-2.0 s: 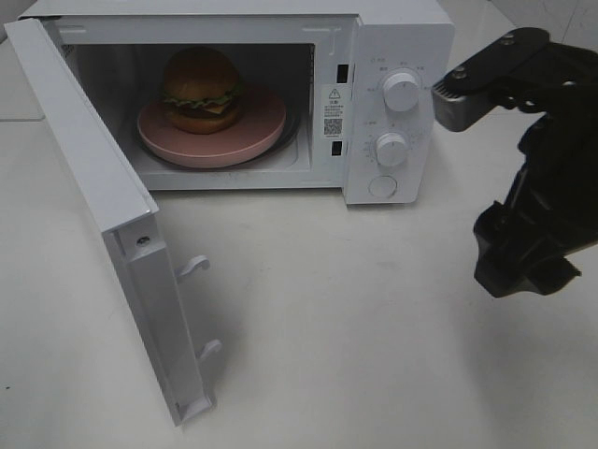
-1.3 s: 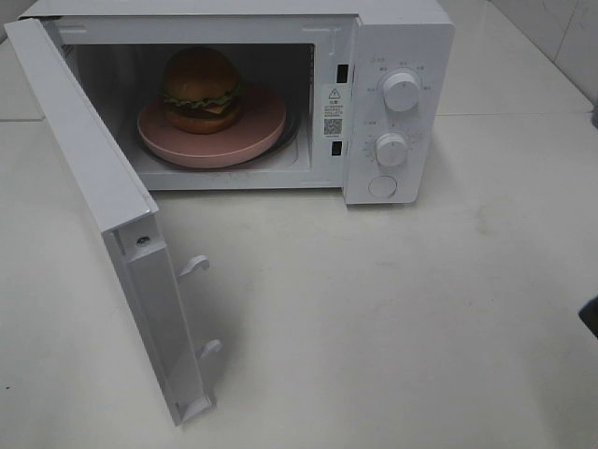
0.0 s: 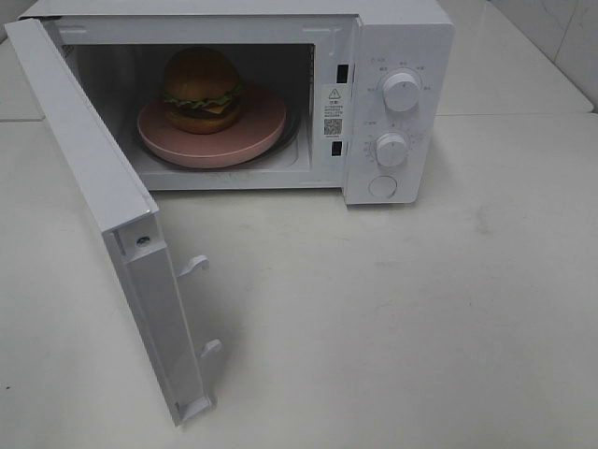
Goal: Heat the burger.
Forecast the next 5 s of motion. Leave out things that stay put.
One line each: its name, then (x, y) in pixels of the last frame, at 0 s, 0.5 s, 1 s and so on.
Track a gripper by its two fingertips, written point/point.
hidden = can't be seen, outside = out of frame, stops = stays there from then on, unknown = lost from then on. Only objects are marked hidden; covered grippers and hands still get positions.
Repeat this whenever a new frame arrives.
white microwave door: (112, 213) (112, 213) (112, 213) (112, 213) (112, 213) (112, 213) (112, 213) (112, 213) (119, 208) (154, 183) (184, 150)
left gripper: outside outside outside outside outside outside outside outside (22, 173)/(26, 179) (118, 164)/(125, 168) (181, 126)/(187, 130)

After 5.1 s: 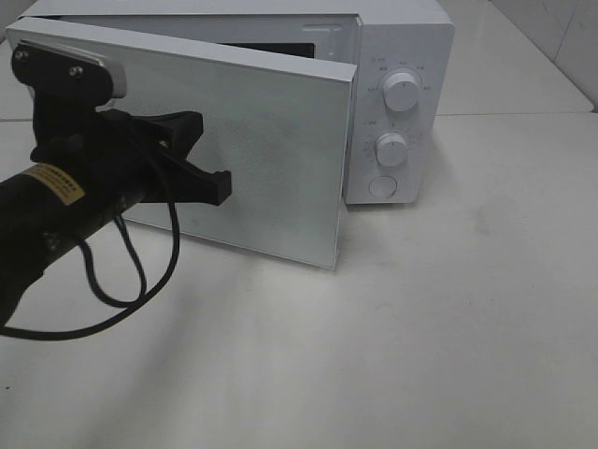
white microwave door: (191, 144) (191, 122) (191, 118) (191, 113) stops
left gripper: (193, 119)/(200, 123) (209, 85)/(217, 87) (228, 68)/(236, 70) (249, 67)/(258, 69) (229, 97)/(238, 96) (180, 172)/(190, 163) (131, 246)/(143, 229) outside outside outside outside

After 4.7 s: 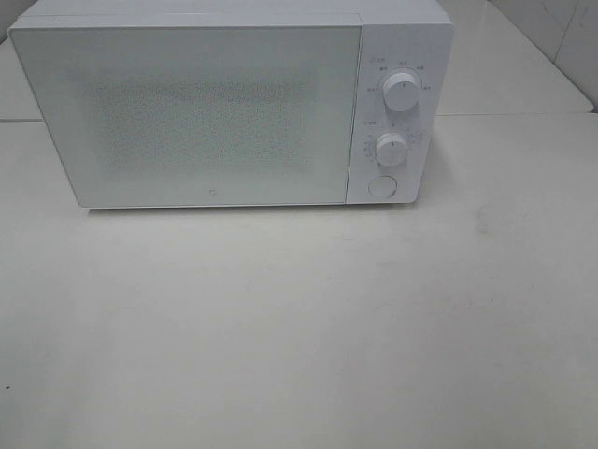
right gripper: outside outside outside outside outside outside outside outside (536, 67)/(542, 59) (477, 98)/(484, 92) (419, 134)/(442, 130)

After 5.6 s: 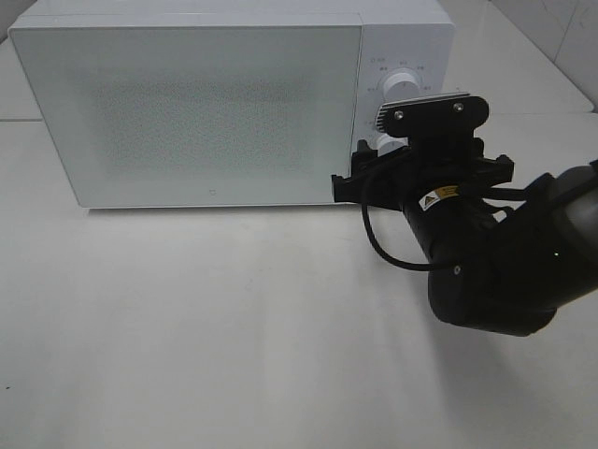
right gripper: (363, 147)/(428, 147) (360, 146)/(426, 146) (355, 149)/(423, 149) (356, 151)/(422, 151) (360, 151)/(421, 151) (367, 150)/(413, 150) (373, 150)/(408, 150) (373, 148)/(408, 151) (375, 143)/(407, 156) (382, 136)/(401, 163) (391, 133)/(392, 165)

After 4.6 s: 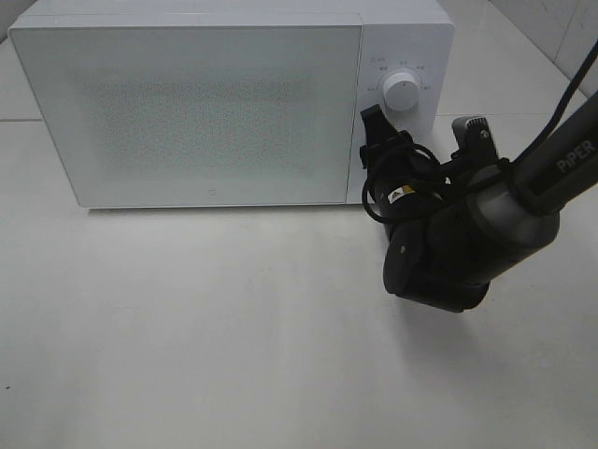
right gripper: (384, 135)/(399, 165) (393, 133)/(390, 166) (396, 133)/(387, 166) (398, 133)/(388, 168) (405, 129)/(394, 177) (401, 120)/(395, 180) (398, 135)/(401, 166) (414, 187)/(417, 190) (480, 273)/(475, 260) (581, 279)/(575, 259) outside

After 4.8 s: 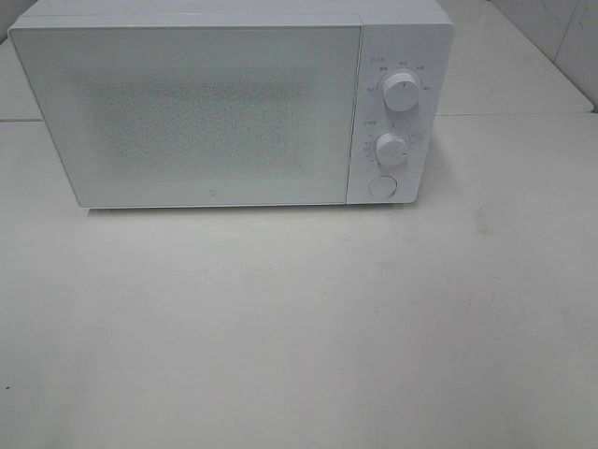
right gripper: outside outside outside outside outside (550, 86)/(557, 72) (489, 113)/(496, 103) (446, 139)/(454, 132) (403, 164)/(412, 161) (382, 187)/(390, 188) (394, 204)/(398, 210)

